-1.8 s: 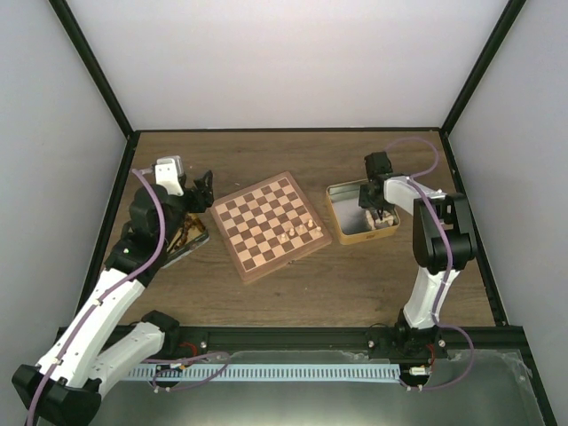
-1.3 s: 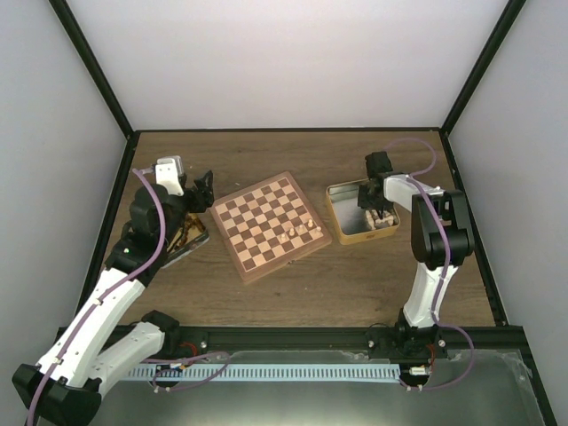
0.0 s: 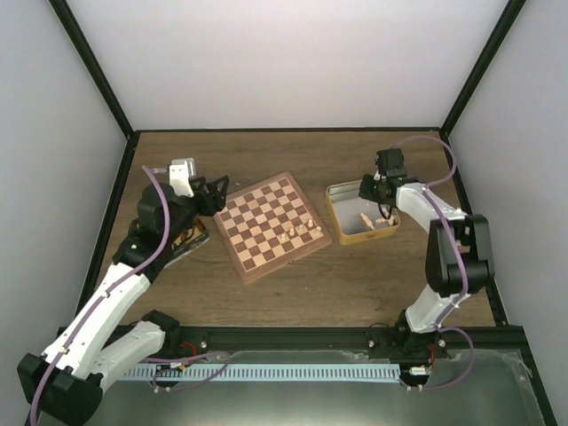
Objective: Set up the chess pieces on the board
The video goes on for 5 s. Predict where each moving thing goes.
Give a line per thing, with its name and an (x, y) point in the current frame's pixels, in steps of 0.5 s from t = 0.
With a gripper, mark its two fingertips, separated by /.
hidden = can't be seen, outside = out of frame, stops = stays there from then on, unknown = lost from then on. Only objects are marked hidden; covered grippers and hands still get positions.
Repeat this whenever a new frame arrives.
light wooden chess piece: (367, 222) (334, 218) (300, 215) (266, 211) (267, 211) (266, 204) (270, 199) (275, 210) (275, 210) (275, 209) (271, 202)
light wooden pawn: (364, 217) (332, 213) (300, 210) (269, 207) hidden (270, 195) (279, 194) (282, 207) (283, 207) (283, 206) (284, 201)
robot's left gripper: (205, 178)/(227, 178) (233, 197)/(249, 196) (260, 215)/(274, 216) (260, 214)/(269, 214) (263, 213)/(266, 213) (262, 213)/(265, 214) (264, 202)/(265, 203) (268, 211)/(269, 213) (269, 210)/(269, 212) stops
robot's right gripper: (366, 190)/(371, 191) (320, 196)/(322, 199) (277, 204)/(279, 209) (268, 199)/(269, 204) (266, 200)/(268, 207) (264, 184)/(276, 203) (286, 190)/(293, 193) (289, 206)/(290, 203) (290, 207)/(290, 205) (288, 206)/(288, 205) (287, 202)/(288, 201)

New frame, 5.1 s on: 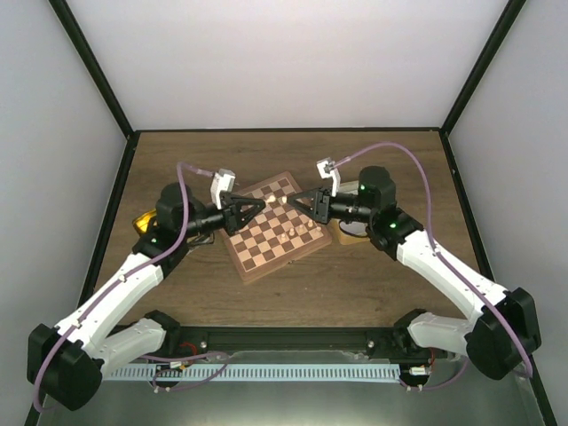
light wooden chess piece: (270, 200) (231, 186) hidden hidden hidden hidden hidden hidden hidden hidden hidden
light wooden pawn: (284, 200) hidden hidden hidden hidden hidden (273, 241) (273, 241) (273, 241) (273, 241) hidden
robot's left gripper: (263, 202)/(265, 204) (226, 190)/(229, 190) (226, 204)/(229, 204) (230, 211)/(233, 211) (232, 237)/(235, 238) (243, 256)/(246, 257) (238, 253)/(253, 258) (239, 254)/(250, 256) (245, 253)/(248, 254) (264, 253)/(267, 253) (268, 248)/(272, 249)
robot's right gripper: (288, 200)/(289, 199) (266, 234)/(269, 232) (273, 247)/(276, 245) (272, 243)/(275, 241) (266, 239)/(278, 234) (290, 229)/(304, 228) (295, 229)/(309, 228) (295, 229)/(309, 228) (295, 228)/(309, 227) (315, 217)/(329, 219) (323, 215)/(338, 218)

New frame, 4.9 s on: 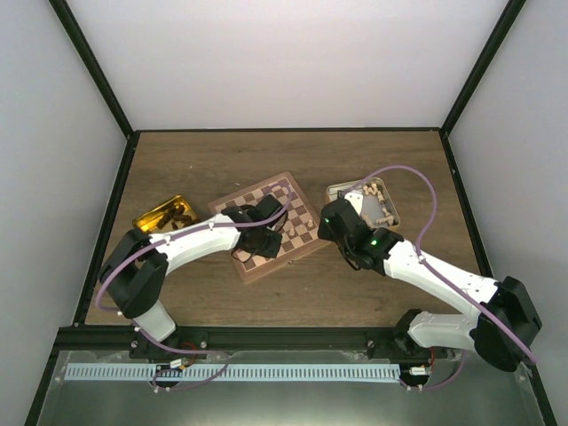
light wooden chess piece: (366, 220) (366, 220) hidden hidden hidden hidden (366, 217) (353, 214) (323, 213) (294, 212) (289, 212)
light wooden chess piece: hidden hidden hidden hidden hidden hidden (367, 212) (355, 210) (325, 210) (296, 210) (290, 210)
robot's left gripper: (268, 248)/(271, 249) (265, 244)/(278, 247) (241, 210)/(257, 210) (238, 214)/(254, 214) (236, 214)/(251, 214) (236, 213)/(251, 214) (241, 216)/(257, 216) (260, 214)/(275, 214) (279, 208)/(292, 208) (285, 220)/(294, 218) (290, 218)/(292, 218)
robot's right gripper: (323, 215)/(338, 218) (323, 216)/(338, 220) (348, 203)/(362, 208) (354, 207)/(369, 210) (359, 214)/(374, 215) (367, 214)/(373, 214) (369, 197)/(373, 198) (365, 192)/(368, 193) (332, 191)/(334, 192) (291, 206)/(293, 207) (288, 206)/(290, 208)

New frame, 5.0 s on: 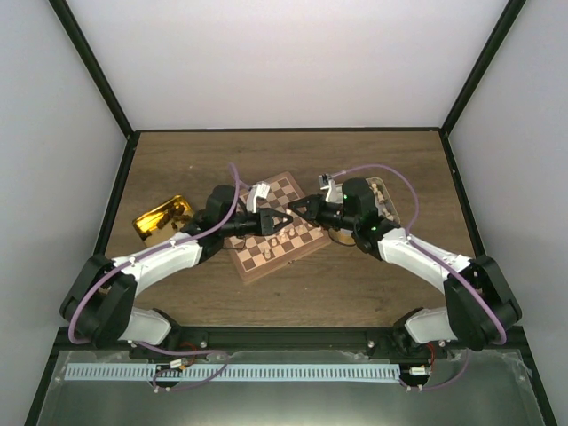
light wooden chess piece: (288, 212) (291, 216) (290, 222) (288, 220) (289, 222) (285, 214) (285, 207) (282, 204) (267, 199) (253, 204) (254, 207)
light wooden chess piece: (290, 210) (292, 214) (292, 219) (290, 218) (293, 217) (292, 208) (293, 201) (294, 200) (302, 201) hidden hidden
robot's left gripper: (290, 218)/(292, 218) (291, 224)/(293, 225) (290, 227)/(292, 228) (288, 223)/(294, 229) (278, 223)/(287, 229) (277, 211)/(280, 209) (276, 210)/(278, 207) (277, 208)/(277, 208) (258, 199)/(261, 199) (245, 207)/(249, 207) (246, 211)/(250, 210)
robot's right gripper: (288, 206)/(290, 208) (284, 204)/(293, 206) (289, 215)/(292, 215) (289, 213)/(291, 213) (294, 209)/(296, 210) (294, 201)/(294, 202) (297, 194)/(298, 195) (297, 193)/(297, 194) (303, 200)/(305, 200) (300, 236)/(303, 235) (305, 237)/(308, 236)

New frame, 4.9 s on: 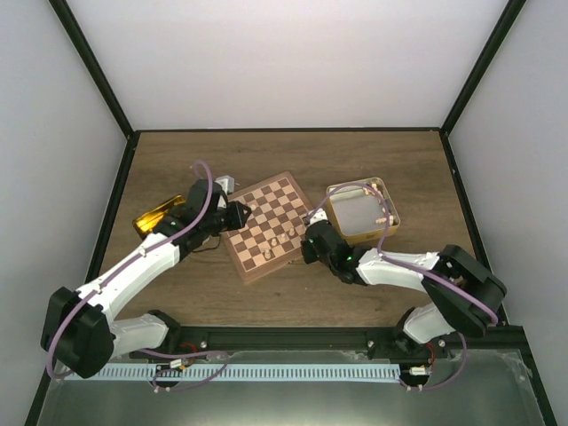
light wooden chess piece: (254, 207) (254, 207) (254, 208) (253, 212) (248, 234) hidden (246, 259) hidden (248, 259) hidden hidden
robot's left gripper: (246, 211)/(250, 210) (246, 211)/(250, 210) (247, 211)/(250, 211) (247, 214)/(250, 213) (239, 242)/(243, 242) (238, 255)/(242, 256) (236, 254)/(250, 256) (237, 254)/(250, 254) (245, 254)/(249, 254) (258, 226)/(263, 226) (276, 243)/(280, 245)
robot's right gripper: (306, 237)/(309, 236) (304, 234)/(308, 233) (304, 233)/(307, 232) (301, 235)/(309, 232) (298, 212)/(313, 210) (311, 216)/(327, 216) (315, 221)/(331, 221) (314, 221)/(330, 222) (314, 220)/(330, 220) (321, 214)/(337, 215) (344, 213)/(359, 219)

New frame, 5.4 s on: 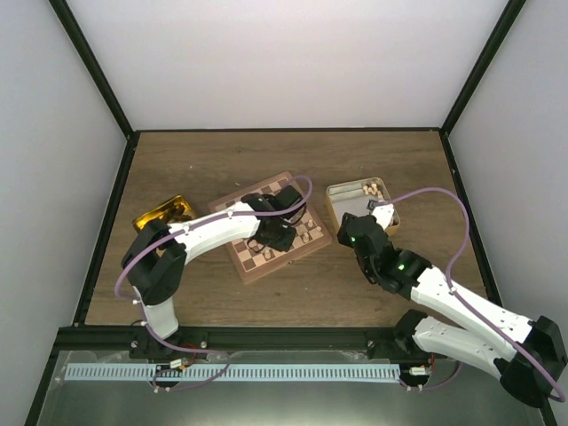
robot's left gripper: (277, 241)/(281, 243) (274, 242)/(284, 246) (271, 221)/(285, 225) (241, 205)/(257, 205) (241, 209)/(257, 209) (242, 210)/(258, 210) (243, 210)/(258, 210) (243, 209)/(261, 207) (266, 203)/(281, 199) (278, 209)/(286, 205) (283, 209)/(286, 208)
robot's right gripper: (345, 214)/(360, 221) (346, 215)/(361, 222) (352, 209)/(367, 216) (364, 188)/(376, 193) (365, 183)/(373, 185) (366, 187)/(372, 188) (368, 191)/(371, 192) (357, 187)/(360, 188) (303, 206)/(304, 205) (286, 214)/(287, 213) (284, 216)/(285, 214)

